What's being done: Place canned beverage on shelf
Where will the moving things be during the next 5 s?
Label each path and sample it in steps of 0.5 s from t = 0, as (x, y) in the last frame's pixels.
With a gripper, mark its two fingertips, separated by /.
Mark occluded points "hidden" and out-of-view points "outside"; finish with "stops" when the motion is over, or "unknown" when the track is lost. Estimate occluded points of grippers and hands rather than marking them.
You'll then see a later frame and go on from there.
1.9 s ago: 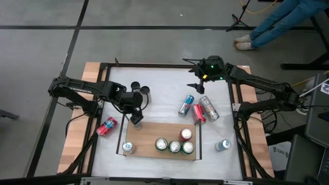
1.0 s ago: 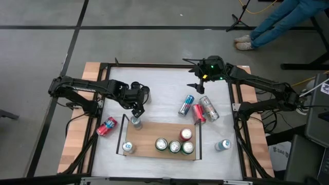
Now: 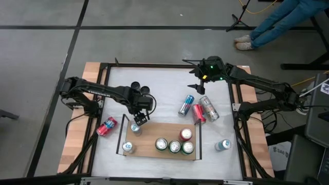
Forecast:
slim silver and blue can: (136, 129) (136, 133) (136, 133) (135, 133) (133, 136) stops
robot's left gripper: (137, 111)/(141, 118) (138, 114)/(142, 121) (141, 110)/(145, 117) (145, 115)/(146, 124) (138, 119)/(139, 128) (136, 118)/(137, 127) (140, 113)/(142, 121) (149, 99)/(152, 108) (156, 88)/(159, 96) (156, 85)/(160, 93) (156, 85)/(159, 93)
robot's right gripper: (188, 86)/(189, 73) (188, 86)/(189, 73) (188, 86)/(189, 73) (188, 86)/(189, 73) (188, 86)/(190, 74) (188, 86)/(190, 74) (188, 86)/(190, 74) (192, 86)/(195, 75) (203, 96)/(207, 86) (205, 98)/(213, 94) (201, 104)/(211, 101)

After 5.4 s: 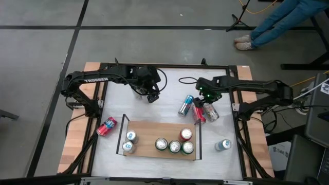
red soda can: (198, 114) (198, 114) (198, 114) (198, 114) (198, 114) (198, 113) (197, 112) (196, 112) (195, 110) (193, 106) (193, 104)
blue energy drink can: (186, 105) (186, 105) (186, 105) (186, 105) (186, 105) (185, 105) (182, 103) (178, 101) (173, 99) (168, 96) (164, 94)
robot's right gripper: (196, 107)/(206, 103) (193, 110)/(203, 106) (193, 112)/(203, 108) (192, 112)/(202, 108) (193, 111)/(200, 109) (193, 110)/(200, 107) (191, 109)/(199, 106) (190, 109)/(196, 104) (189, 108)/(196, 105) (189, 102)/(196, 100) (187, 100)/(194, 97)

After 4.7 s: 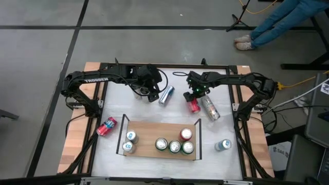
red soda can: (193, 104) (193, 103) (193, 103) (192, 105) (194, 105) (194, 104) (184, 88) (178, 76) (177, 64) (177, 57) (178, 54)
blue energy drink can: (167, 95) (162, 92) (159, 91) stops
robot's left gripper: (158, 83)/(161, 91) (158, 83)/(161, 91) (158, 83)/(161, 91) (158, 83)/(161, 91) (158, 83)/(161, 91) (159, 82)/(161, 91) (162, 77)/(165, 86) (168, 72)/(171, 82) (169, 68)/(173, 78) (167, 61)/(172, 71) (167, 60)/(174, 71)
robot's right gripper: (188, 101)/(195, 98) (187, 100)/(195, 97) (186, 101)/(194, 97) (185, 102)/(194, 97) (186, 105)/(194, 100) (186, 103)/(192, 100) (176, 86)/(181, 85) (172, 71)/(174, 72) (173, 55)/(173, 57) (175, 47)/(174, 50) (177, 45)/(175, 49)

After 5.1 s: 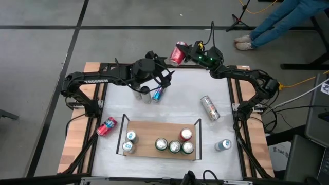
robot's left gripper: (167, 58)/(174, 70) (170, 53)/(178, 66) (171, 51)/(180, 63) (170, 49)/(179, 61) (172, 49)/(180, 61) (174, 48)/(180, 62) (175, 49)/(180, 62) (176, 50)/(180, 62) (175, 51)/(180, 62) (174, 52)/(179, 63) (171, 51)/(177, 62)

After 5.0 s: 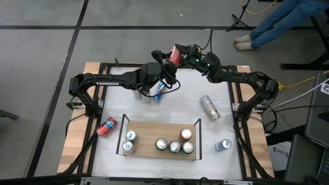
red soda can: (175, 56) (174, 57) (176, 61) (174, 78) (172, 96) (171, 110) (170, 121) (170, 124) (171, 126) stops
robot's left gripper: (171, 51)/(177, 62) (171, 51)/(177, 62) (172, 55)/(179, 66) (175, 68)/(181, 80) (173, 89)/(177, 100) (170, 103)/(173, 114) (169, 115)/(173, 126) (169, 120)/(173, 130) (170, 121)/(174, 131) stops
robot's right gripper: (176, 43)/(172, 51) (179, 40)/(176, 48) (186, 37)/(185, 44) (187, 40)/(188, 46) (185, 47)/(187, 52) (182, 54)/(185, 57) (176, 63)/(179, 63) (171, 71)/(174, 70) (168, 80)/(170, 78) stops

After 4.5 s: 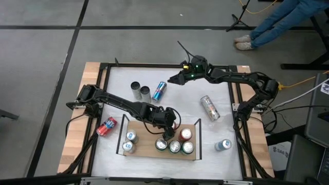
red soda can: (171, 126) (171, 127) (171, 127) (171, 128) (171, 129) (171, 129) (173, 131) stops
robot's left gripper: (170, 121)/(174, 131) (170, 122)/(174, 132) (170, 122)/(174, 132) (171, 121)/(176, 133) (173, 113)/(178, 126) (162, 102)/(167, 115) (163, 111)/(168, 123) (166, 114)/(170, 127) (159, 106)/(165, 118) (129, 94)/(137, 105) (111, 97)/(120, 105)

